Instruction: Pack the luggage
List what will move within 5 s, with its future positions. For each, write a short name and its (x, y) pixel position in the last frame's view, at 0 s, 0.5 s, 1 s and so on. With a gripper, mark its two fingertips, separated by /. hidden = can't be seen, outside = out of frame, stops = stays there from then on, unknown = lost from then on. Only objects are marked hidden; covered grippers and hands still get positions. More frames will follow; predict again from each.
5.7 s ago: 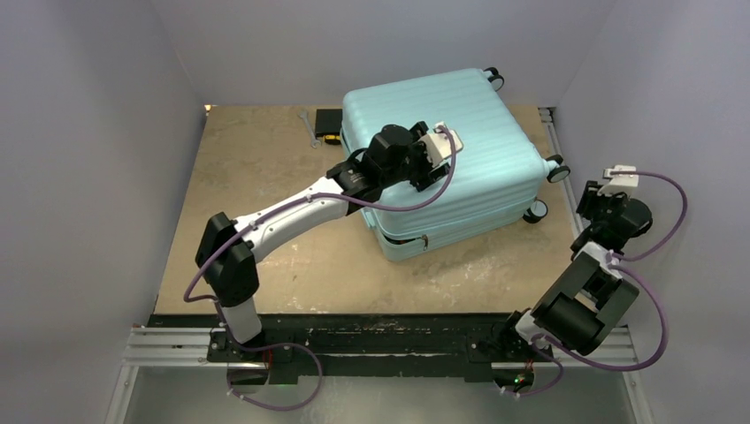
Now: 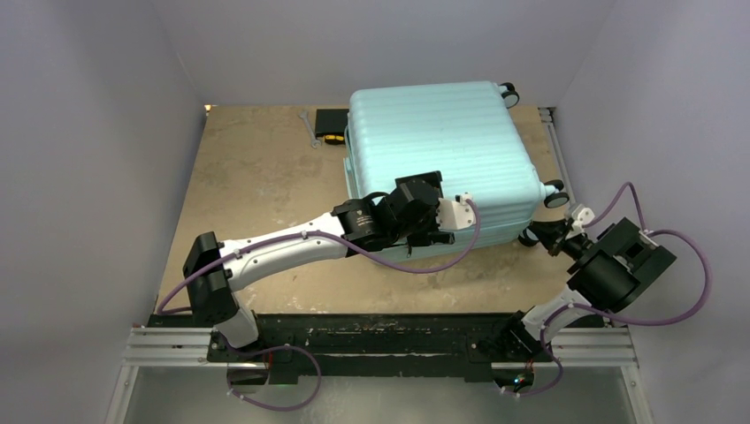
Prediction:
light blue wheeled suitcase: (443, 167) (443, 167) (443, 167) (443, 167) (442, 168) (437, 169) (425, 169) stops
robot's right gripper: (530, 222)/(530, 222) (534, 225)/(535, 225) (532, 232)/(548, 216) (523, 228)/(535, 212) (528, 219)/(528, 219) (516, 227)/(516, 227) (500, 242)/(506, 228) (502, 245)/(510, 229) (498, 243)/(504, 232) (505, 235)/(505, 234) (510, 229)/(511, 229)

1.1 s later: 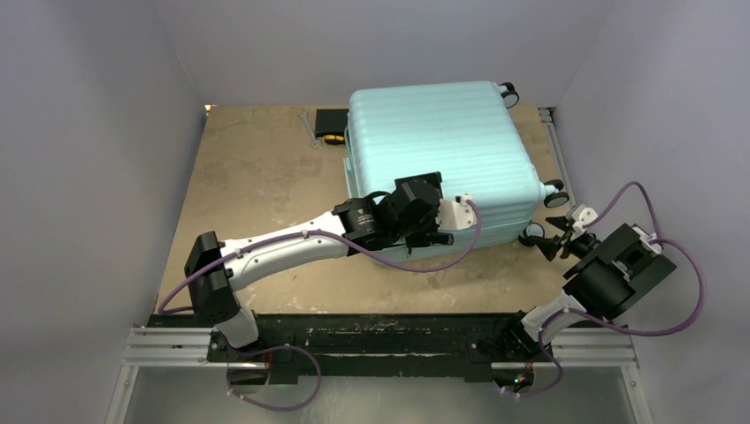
light blue wheeled suitcase: (443, 167) (443, 167) (442, 168) (435, 169) (425, 169) (425, 169) (425, 169) (426, 168) stops
robot's left gripper: (421, 184)/(428, 225) (421, 185)/(428, 225) (420, 184)/(428, 225) (416, 182)/(423, 223) (414, 183)/(420, 225) (413, 184)/(419, 225) (414, 180)/(423, 219) (413, 180)/(423, 219) (416, 180)/(427, 217) (390, 171)/(407, 208) (344, 167)/(370, 183)
robot's right gripper: (531, 234)/(546, 218) (524, 226)/(535, 212) (528, 220)/(528, 219) (511, 229)/(511, 229) (500, 244)/(507, 229) (501, 245)/(509, 229) (500, 241)/(504, 234) (505, 235)/(505, 234) (511, 228)/(511, 228) stops

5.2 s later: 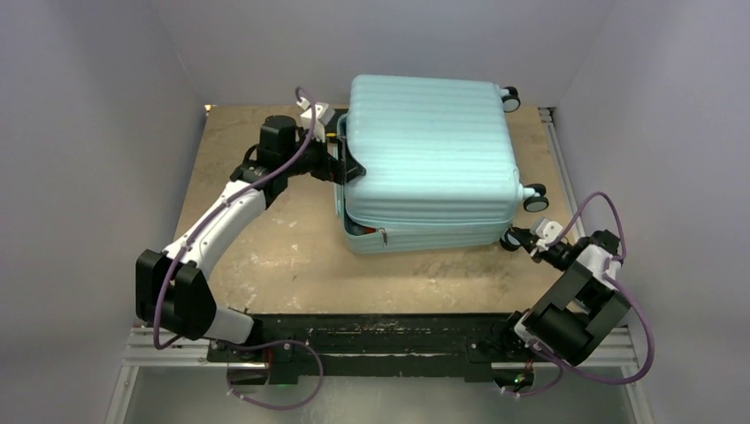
robot's left gripper: (336, 162)/(362, 171) (282, 177)/(313, 174) (302, 184)/(330, 180) (308, 177)/(334, 173) (316, 181)/(341, 177) (322, 179)/(340, 177) (333, 178)/(341, 177) stops
robot's right gripper: (512, 228)/(512, 228) (513, 229)/(513, 228) (517, 231)/(517, 231) (515, 233)/(516, 233) (507, 245)/(514, 234) (500, 251)/(511, 234) (507, 237)/(519, 220) (502, 231)/(512, 215) (506, 226)/(506, 225) stops

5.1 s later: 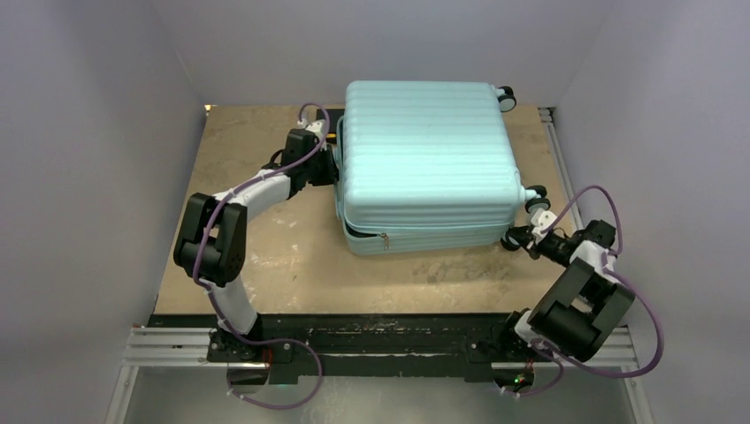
robot's right gripper: (510, 228)/(510, 228) (519, 226)/(519, 226) (530, 228)/(533, 224) (502, 256)/(514, 238) (509, 236)/(523, 218) (504, 225)/(517, 211) (506, 222)/(512, 216) (506, 222)/(510, 218) (508, 221)/(511, 218) (533, 216)/(534, 216) (512, 242)/(519, 229)

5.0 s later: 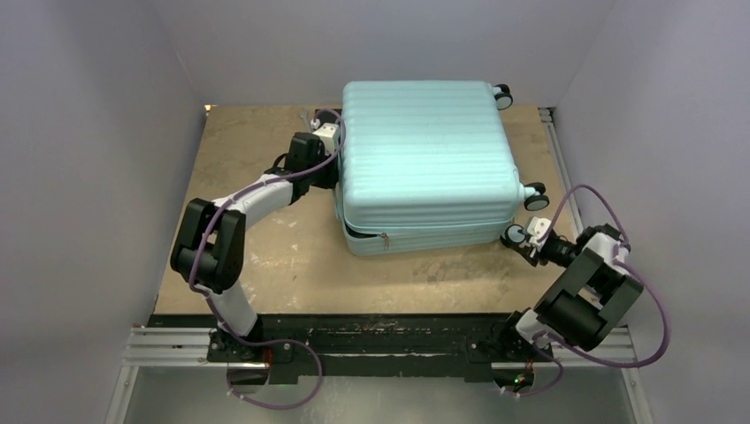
robot's left gripper: (332, 176)/(337, 178) (331, 178)/(335, 180) (331, 178)/(335, 180) (330, 179)/(334, 180) (327, 183)/(331, 184) (326, 183)/(327, 184) (325, 183)/(326, 184) (323, 185)/(324, 185) (324, 190)/(325, 190) (312, 182)/(322, 189) (312, 194)/(328, 202)
robot's right gripper: (510, 244)/(518, 230) (507, 237)/(517, 221) (502, 231)/(509, 217) (507, 222)/(507, 222) (515, 221)/(515, 221) (519, 214)/(519, 214) (508, 202)/(508, 202) (512, 211)/(518, 203) (528, 227)/(536, 213) (535, 216)/(548, 200) (524, 209)/(539, 191)

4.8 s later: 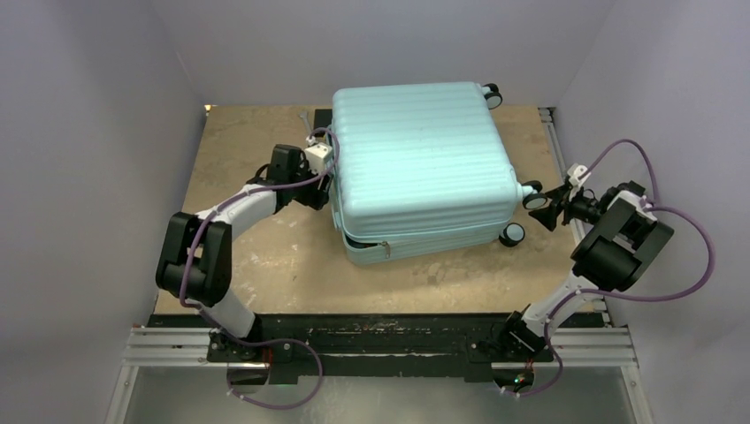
light blue wheeled suitcase: (422, 171) (422, 171) (419, 173) (416, 175) (414, 176) (412, 175) (407, 174) (403, 169) stops
robot's left gripper: (311, 190)/(327, 199) (310, 187)/(326, 193) (317, 185)/(332, 189) (322, 179)/(327, 180) (322, 178)/(326, 179) (321, 178)/(326, 179) (319, 175)/(323, 176) (314, 171)/(317, 171) (312, 170)/(315, 170) stops
robot's right gripper: (529, 211)/(544, 194) (524, 205)/(540, 187) (515, 212)/(529, 193) (505, 225)/(514, 204) (507, 232)/(514, 211) (510, 221)/(519, 198) (492, 238)/(499, 213) (479, 233)/(484, 211) (482, 218)/(487, 198) (509, 223)/(517, 205) (486, 234)/(491, 210)

